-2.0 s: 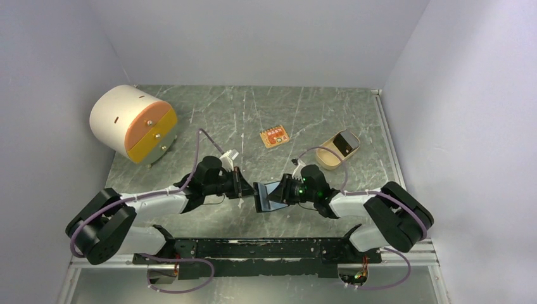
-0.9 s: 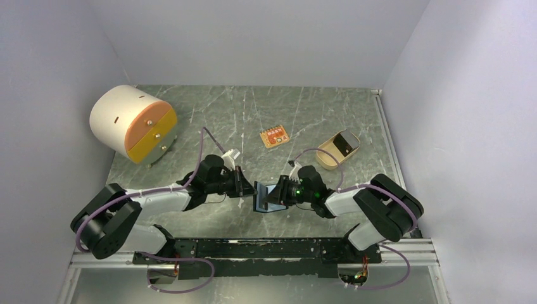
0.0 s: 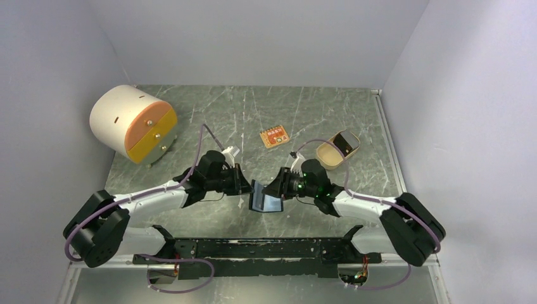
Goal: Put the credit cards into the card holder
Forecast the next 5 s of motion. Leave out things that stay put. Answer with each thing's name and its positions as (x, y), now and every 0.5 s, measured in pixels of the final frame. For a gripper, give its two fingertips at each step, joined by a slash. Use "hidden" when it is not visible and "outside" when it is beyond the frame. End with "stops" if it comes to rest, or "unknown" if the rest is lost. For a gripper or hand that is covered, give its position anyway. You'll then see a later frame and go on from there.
robot's right gripper: (263, 191)/(268, 191) (273, 195)/(278, 195) (273, 196)/(278, 196) (271, 190)/(278, 191) (265, 195)/(272, 195) (261, 194)/(268, 195) (264, 193)/(272, 194) (261, 194)/(268, 196) (254, 193)/(258, 194) (251, 198)/(255, 198) (264, 170)/(273, 168)

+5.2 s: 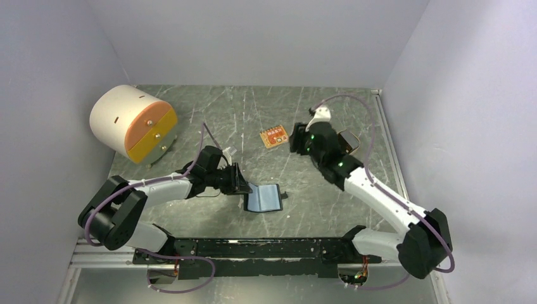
robot's right gripper: (290, 138)/(303, 138) (331, 137)/(345, 133) (338, 139)/(353, 134) (341, 141)/(356, 134) (341, 144)/(355, 136) (344, 142)/(356, 137) (348, 140)/(354, 137) (348, 138)/(350, 137) (347, 138)/(349, 138) (352, 136)/(352, 136) (344, 141)/(358, 134)

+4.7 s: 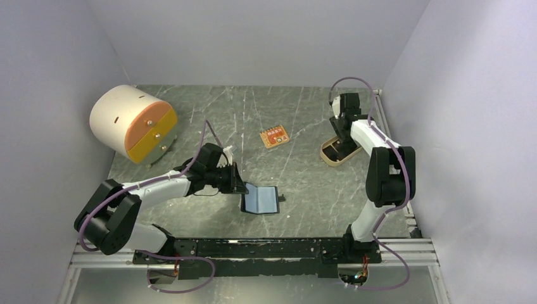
black credit card: (347, 144) (347, 144) (350, 141) (351, 141) (351, 141) (351, 141) (352, 141) (352, 141) (351, 140) (346, 137) (322, 134)
robot's right gripper: (345, 138)/(356, 133) (347, 137)/(361, 131) (348, 137)/(360, 131) (348, 135)/(362, 129) (348, 140)/(362, 133) (350, 140)/(361, 136) (352, 139)/(360, 136) (354, 139)/(358, 137) (353, 138)/(356, 137) (347, 138)/(347, 138) (323, 137)/(323, 137)

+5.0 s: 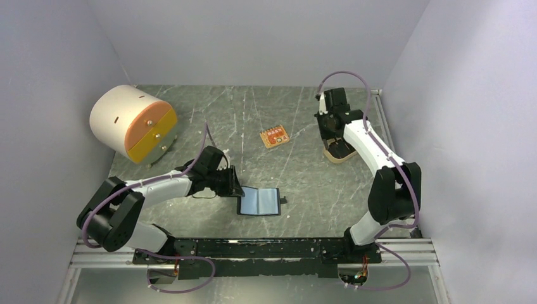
black credit card: (324, 133) (283, 162) (263, 188) (262, 195) (264, 196) (263, 199) (263, 201) stops
robot's right gripper: (324, 136)/(324, 136) (285, 161)/(285, 161) (266, 187)/(266, 187) (265, 193)/(265, 193) (267, 193)/(267, 193) (266, 197)/(266, 197) (264, 201)/(264, 201) (266, 201)/(266, 201) (264, 203)/(264, 204) (261, 203)/(264, 204) (265, 202)/(269, 202)

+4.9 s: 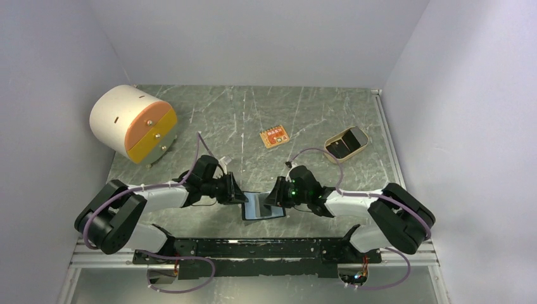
black card holder with blue sleeves: (263, 206) (264, 206) (264, 206) (260, 207) (258, 207) stops
black credit card: (263, 205) (263, 205) (258, 206) (253, 207) (250, 208) (247, 208) (244, 206) stops
robot's right gripper: (264, 202)/(269, 202) (262, 202)/(267, 203) (257, 203)/(262, 204) (253, 205)/(258, 205) (251, 204)/(256, 205) (248, 204)/(253, 205) (245, 205)/(250, 206) (248, 205)/(254, 206) (257, 201)/(263, 201) stops

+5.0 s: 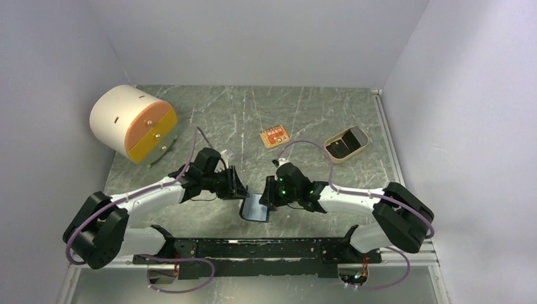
black card holder with blue sleeves: (254, 207) (261, 208) (262, 208) (262, 209) (263, 209) (265, 208) stops
robot's left gripper: (246, 197)/(249, 196) (257, 201)/(261, 200) (261, 198)/(266, 196) (263, 197)/(265, 196) (258, 191)/(261, 190) (256, 204)/(258, 203) (258, 203)/(261, 202) (262, 200)/(263, 199) stops
robot's right gripper: (259, 202)/(265, 201) (267, 198)/(275, 197) (273, 197)/(283, 196) (263, 201)/(267, 201) (261, 210)/(264, 210) (266, 206)/(272, 205) (275, 198)/(281, 197) (279, 202)/(284, 201) (279, 203)/(284, 202) (282, 205)/(283, 205) (279, 205)/(279, 205)

